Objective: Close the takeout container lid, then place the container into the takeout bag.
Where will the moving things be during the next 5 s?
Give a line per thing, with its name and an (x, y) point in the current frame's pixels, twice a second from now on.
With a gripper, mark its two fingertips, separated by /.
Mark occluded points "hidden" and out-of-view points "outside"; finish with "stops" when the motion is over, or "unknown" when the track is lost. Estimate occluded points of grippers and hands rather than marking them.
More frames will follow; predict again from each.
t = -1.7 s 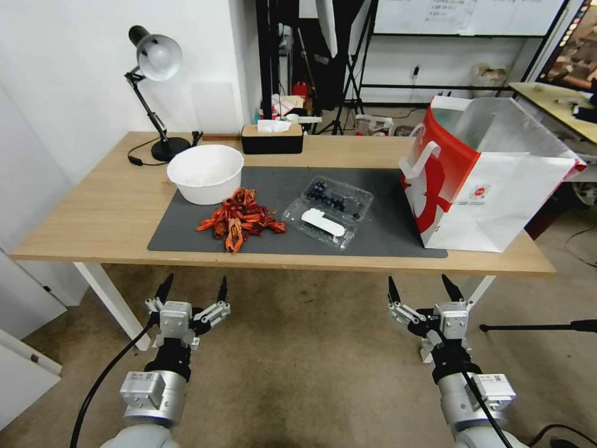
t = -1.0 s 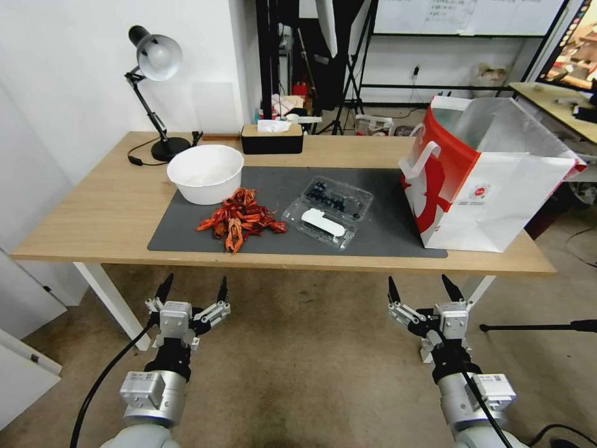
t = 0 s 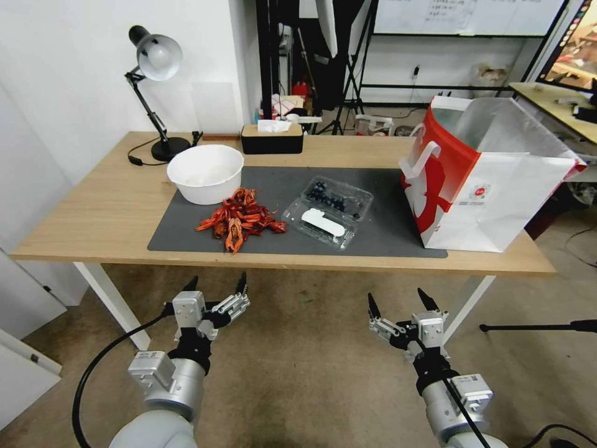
clear plastic blueberry container: (327, 212) (327, 212) (327, 212) (327, 212) (327, 212) (327, 212) (327, 212) (326, 211) (323, 209) (319, 208) (314, 207)
robot's left gripper: (199, 277)/(244, 272) (198, 275)/(244, 273) (193, 275)/(240, 273) (191, 277)/(238, 274) (188, 278)/(235, 275) (188, 280)/(234, 276) (187, 281)/(233, 277) stops
robot's right gripper: (417, 290)/(369, 295) (422, 260)/(374, 269) (410, 236)/(366, 243) (386, 234)/(347, 246) (368, 229)/(331, 237) (365, 228)/(330, 230) (358, 227)/(325, 228) (347, 227)/(314, 228) (336, 231)/(304, 233) (323, 231)/(290, 233) (309, 228)/(276, 230)

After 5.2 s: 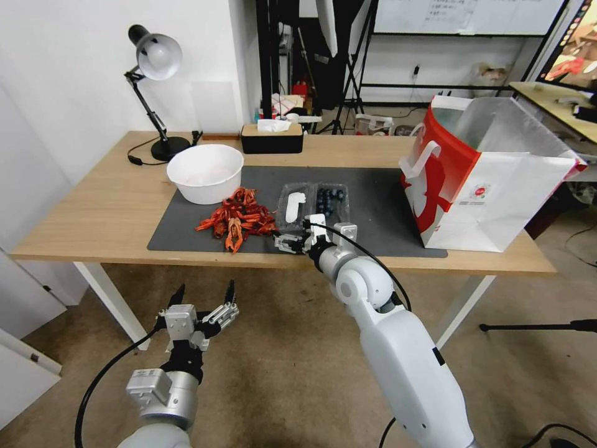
robot's left gripper: (186, 286)/(232, 281) (186, 286)/(232, 281) (186, 284)/(232, 280) (191, 281)/(237, 278) (203, 280)/(248, 280) (204, 281)/(249, 279) (221, 273)/(255, 258) (265, 248)/(286, 223) (297, 233)/(319, 209) (301, 231)/(324, 208) (303, 235)/(326, 211)
robot's right gripper: (306, 228)/(273, 231) (302, 230)/(269, 234) (346, 211)/(308, 218) (417, 232)/(370, 241) (430, 276)/(379, 278) (424, 278)/(374, 281) (411, 272)/(362, 277) (410, 277)/(362, 282) (411, 281)/(363, 286) stops

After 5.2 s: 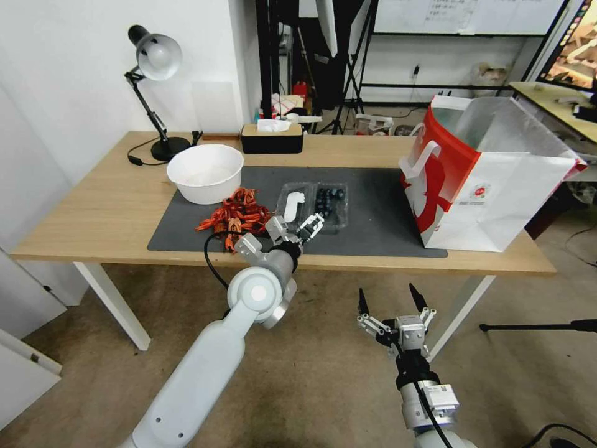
clear plastic blueberry container: (312, 206) (312, 206) (312, 206) (313, 205) (316, 202) (324, 201) (331, 199) (335, 200) stops
robot's left gripper: (302, 235)/(325, 211) (299, 234)/(321, 211) (297, 232)/(319, 208) (297, 224)/(317, 200) (297, 215)/(319, 193) (301, 208)/(323, 187) (309, 197)/(331, 177) (335, 197)/(358, 180) (348, 212)/(373, 197) (348, 217)/(362, 210) (350, 217)/(350, 216)
robot's right gripper: (408, 285)/(360, 290) (408, 286)/(360, 291) (407, 287)/(359, 293) (404, 290)/(357, 296) (403, 291)/(356, 297) (403, 291)/(355, 297) (403, 291)/(356, 297) (405, 291)/(357, 297) (405, 290)/(357, 296) (409, 282)/(360, 287) (433, 233)/(393, 229)

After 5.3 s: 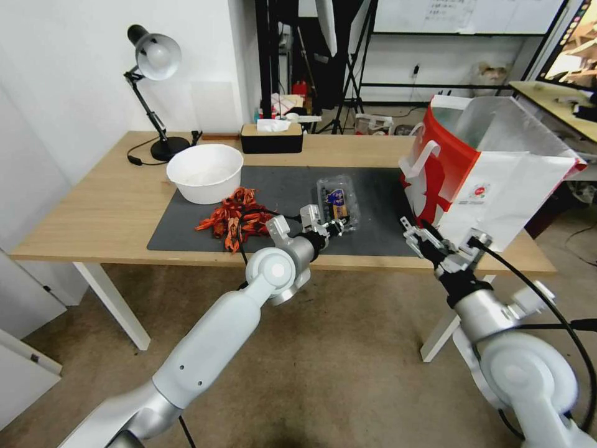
clear plastic blueberry container: (338, 203) (338, 203) (338, 203) (338, 203) (337, 202) (337, 202) (337, 204) (334, 204) (331, 204) (326, 203) (321, 188)
robot's left gripper: (349, 218)/(349, 218) (347, 218)/(347, 218) (346, 217)/(346, 217) (347, 216)/(347, 216) (346, 216)/(346, 216) (346, 215)/(346, 215) (345, 215)/(345, 215) (345, 215)/(345, 215) (337, 212)/(337, 212) (305, 218)/(305, 218) (257, 239)/(274, 242)
robot's right gripper: (420, 220)/(397, 206) (396, 201)/(375, 184) (383, 204)/(358, 189) (371, 211)/(345, 198) (363, 208)/(337, 196) (357, 210)/(330, 199) (351, 212)/(326, 201) (342, 209)/(330, 204) (340, 204)/(340, 204) (339, 203)/(339, 203) (329, 191)/(329, 191)

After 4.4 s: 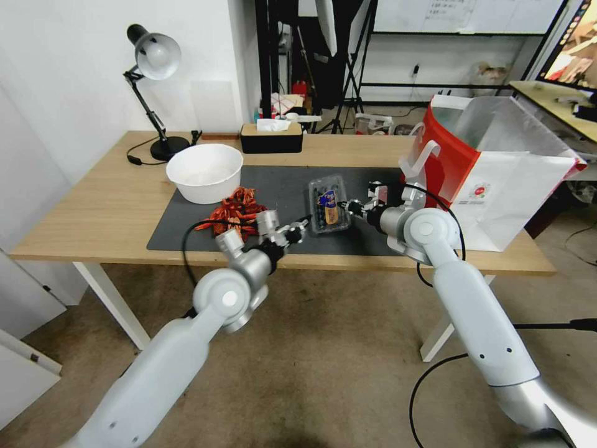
clear plastic blueberry container: (328, 204) (318, 199) (334, 146) (423, 98) (493, 65) hidden hidden hidden hidden hidden hidden
robot's left gripper: (310, 217)/(310, 217) (267, 237)/(278, 238) (221, 253)/(255, 259) (205, 272)/(245, 275) (210, 274)/(250, 277) (219, 273)/(259, 277) (219, 272)/(259, 276) (218, 272)/(258, 275) (211, 276)/(252, 278) (213, 282)/(254, 285) (212, 285)/(254, 288)
robot's right gripper: (340, 204)/(340, 204) (330, 197)/(330, 197) (347, 148)/(347, 148) (445, 62)/(445, 62) (524, 75)/(524, 75) (528, 135)/(515, 129) (526, 128)/(486, 117) (509, 111)/(455, 112) (465, 188)/(413, 193) (461, 271)/(412, 268) (451, 288)/(405, 283)

